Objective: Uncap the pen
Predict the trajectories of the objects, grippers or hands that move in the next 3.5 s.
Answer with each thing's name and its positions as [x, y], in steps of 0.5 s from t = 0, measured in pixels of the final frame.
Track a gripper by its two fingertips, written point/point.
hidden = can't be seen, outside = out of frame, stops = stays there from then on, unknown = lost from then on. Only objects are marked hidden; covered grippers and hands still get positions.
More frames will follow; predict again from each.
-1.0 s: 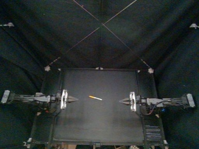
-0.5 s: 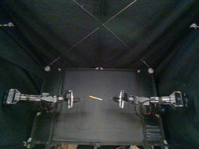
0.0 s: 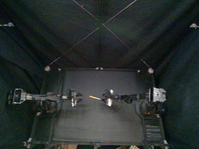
robot's left gripper: [84, 95]/[84, 101] [84, 94]/[84, 101] [85, 95]/[85, 101] [89, 96]/[90, 103] [92, 97]/[92, 103] [92, 97]/[92, 103] [92, 99]/[91, 105] [92, 99]/[92, 105]
robot's right gripper: [104, 103]/[105, 97] [102, 103]/[103, 98] [103, 102]/[103, 99] [103, 104]/[103, 101] stops

